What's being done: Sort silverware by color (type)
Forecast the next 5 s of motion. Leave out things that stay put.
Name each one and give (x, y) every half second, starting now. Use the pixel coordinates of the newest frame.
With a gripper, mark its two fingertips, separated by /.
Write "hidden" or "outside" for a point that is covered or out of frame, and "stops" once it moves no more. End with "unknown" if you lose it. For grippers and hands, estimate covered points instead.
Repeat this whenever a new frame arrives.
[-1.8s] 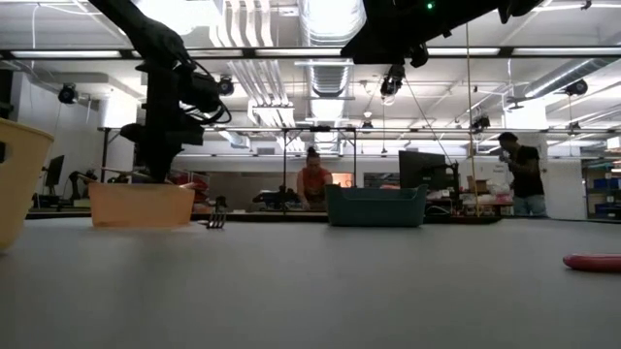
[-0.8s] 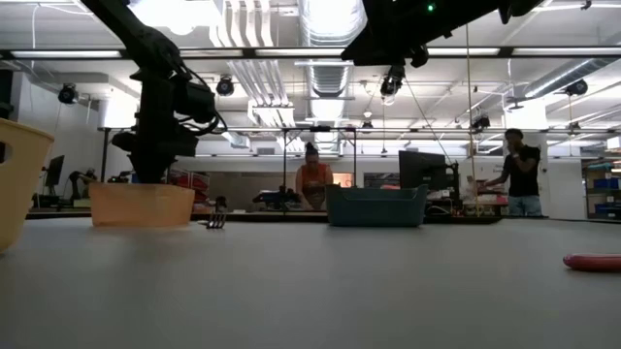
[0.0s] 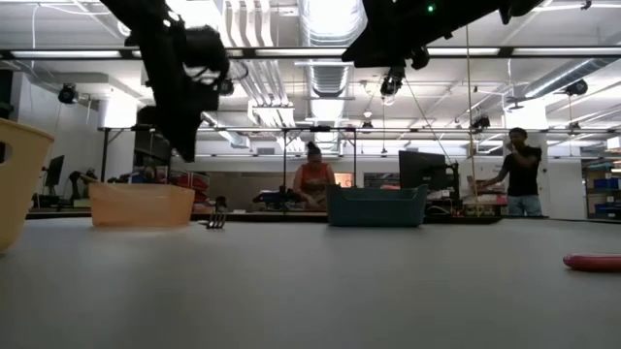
red-handled fork: (606, 263) (606, 263) (606, 263) (606, 263) (606, 263) (606, 263) (606, 263) (602, 261) (544, 236) (452, 197) (359, 158)
robot's left gripper: (185, 162)/(188, 162) (237, 110)/(237, 109) (239, 85)/(237, 84) (239, 99)/(238, 98) (243, 92)/(242, 92) (243, 93)/(241, 92) (242, 93)/(241, 92) (243, 93)/(241, 92) (248, 99)/(247, 98) (255, 98)/(254, 93) (268, 126)/(267, 116)
robot's right gripper: (343, 60)/(353, 65) (347, 78)/(359, 87) (331, 104)/(345, 115) (393, 163)/(398, 166) (502, 144)/(485, 156) outside outside outside (525, 235)/(520, 234) (359, 169)/(358, 168) (311, 138)/(312, 136)

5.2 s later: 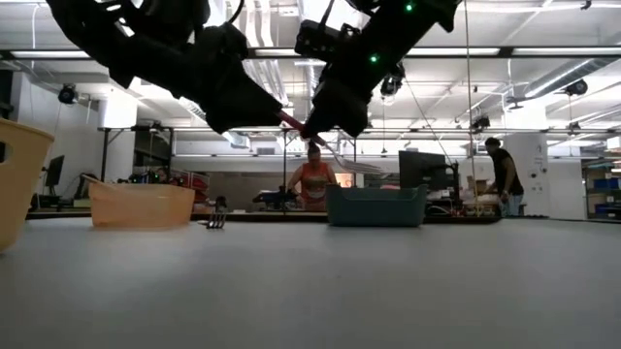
red-handled fork: (322, 142) (322, 143) (322, 144) (321, 144) (309, 132) (277, 82) (275, 60) (273, 39) (274, 32) (275, 35) (277, 50)
robot's left gripper: (278, 121)/(278, 110) (284, 124)/(287, 115) (287, 118)/(288, 115) (287, 117)/(287, 116) (276, 107)/(276, 106) (240, 56)/(240, 55) (233, 20)/(232, 19) (238, 22)/(238, 21) (239, 23)/(239, 21) (239, 27)/(239, 24) (244, 39)/(243, 36)
robot's right gripper: (306, 134)/(306, 133) (303, 133)/(304, 131) (303, 133)/(304, 131) (302, 136)/(305, 130) (315, 114)/(318, 109) (356, 74)/(360, 74) (349, 45)/(354, 56) (316, 37)/(325, 48) (320, 45)/(320, 46) stops

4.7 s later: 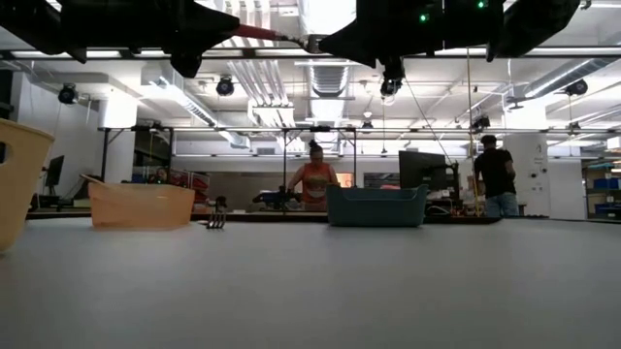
red-handled fork: (276, 36) (279, 60) (282, 84) (285, 99) (288, 100) (290, 109) (290, 116) (292, 119) (291, 122) (290, 126) (290, 128)
robot's left gripper: (240, 29)/(239, 26) (247, 49)/(246, 45) (250, 60)/(246, 47) (252, 69)/(252, 60) (277, 85)/(282, 84) (301, 101)/(308, 107) (312, 106)/(321, 117) (312, 101)/(320, 112) (311, 105)/(318, 116) (307, 112)/(313, 123) (306, 114)/(310, 121)
robot's right gripper: (320, 47)/(320, 47) (320, 56)/(320, 56) (322, 68)/(322, 68) (337, 97)/(337, 97) (331, 84)/(332, 84) (334, 88)/(334, 88) (337, 93)/(337, 93) (341, 94)/(341, 94) (333, 101)/(334, 102) stops

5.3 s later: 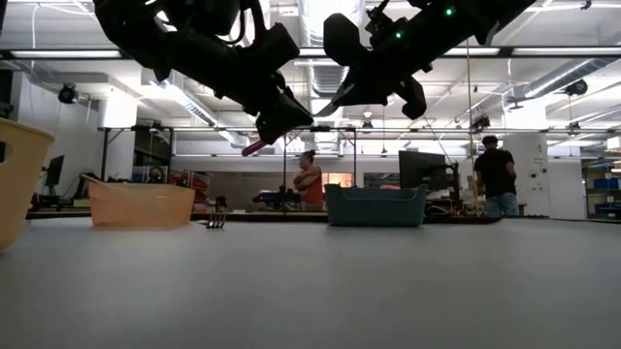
red-handled fork: (290, 129) (288, 140) (281, 166) (264, 225) (264, 225) (264, 225) (265, 224) (252, 142) (231, 75) (225, 63) (228, 69)
robot's left gripper: (307, 116)/(309, 119) (308, 118)/(308, 118) (300, 152)/(300, 152) (287, 178)/(287, 178) (275, 191)/(275, 193) (286, 219)/(288, 228) (288, 225)/(288, 226) (283, 132)/(283, 132) (243, 31)/(243, 31) (240, 29)/(240, 29) (245, 38)/(245, 38)
robot's right gripper: (334, 103)/(334, 103) (332, 103)/(335, 104) (333, 107)/(342, 112) (335, 111)/(345, 116) (337, 116)/(348, 120) (339, 118)/(349, 122) (342, 122)/(352, 126) (342, 96)/(350, 99) (301, 47)/(303, 53) (257, 25)/(262, 33) (235, 12)/(246, 22)

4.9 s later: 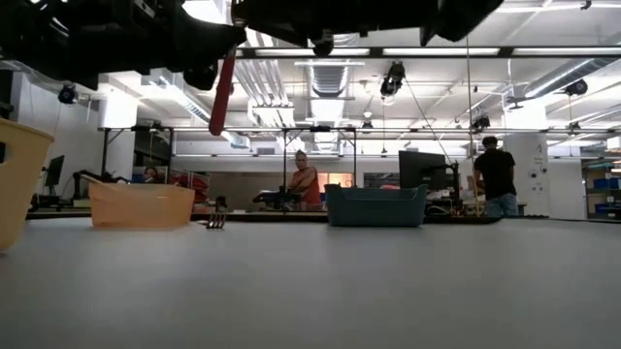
red-handled fork: (228, 69) (230, 72) (250, 84) (279, 101) (279, 102) (278, 104) (273, 99) (268, 93) (217, 45) (82, 5) (15, 35)
robot's left gripper: (244, 37)/(244, 37) (247, 41)/(247, 41) (254, 62)/(252, 57) (257, 93)/(261, 91) (278, 107)/(286, 107) (285, 106)/(289, 106) (289, 108)/(291, 108) (283, 96)/(284, 96) (240, 57)/(239, 57) (37, 28)/(30, 22) outside
robot's right gripper: (239, 12)/(250, 24) (237, 13)/(238, 14) (254, 41)/(254, 41) (291, 68)/(291, 68) (291, 68)/(291, 68) (297, 71)/(297, 71) (296, 71)/(296, 71) (293, 53)/(306, 58) (324, 29)/(334, 36) (361, 57)/(365, 63) (362, 64)/(366, 70)

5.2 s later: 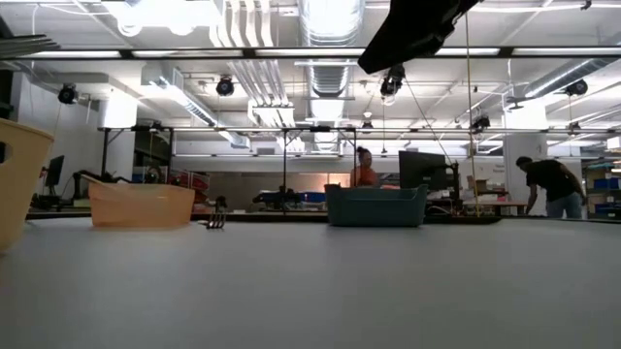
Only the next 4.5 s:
red-handled fork: (15, 47) (15, 101) (10, 76) (10, 76) hidden hidden hidden hidden hidden hidden
robot's left gripper: outside outside outside outside outside outside (189, 17)/(184, 14) (210, 66)/(207, 66) (218, 93)/(217, 93) (220, 108)/(219, 109)
robot's right gripper: (362, 65)/(367, 71) (362, 65)/(367, 71) (362, 65)/(367, 71) (361, 64)/(366, 71) (361, 64)/(366, 71) (355, 56)/(361, 65) (330, 19)/(340, 36) (327, 33)/(339, 47) (337, 54)/(347, 64) (322, 63)/(335, 72)

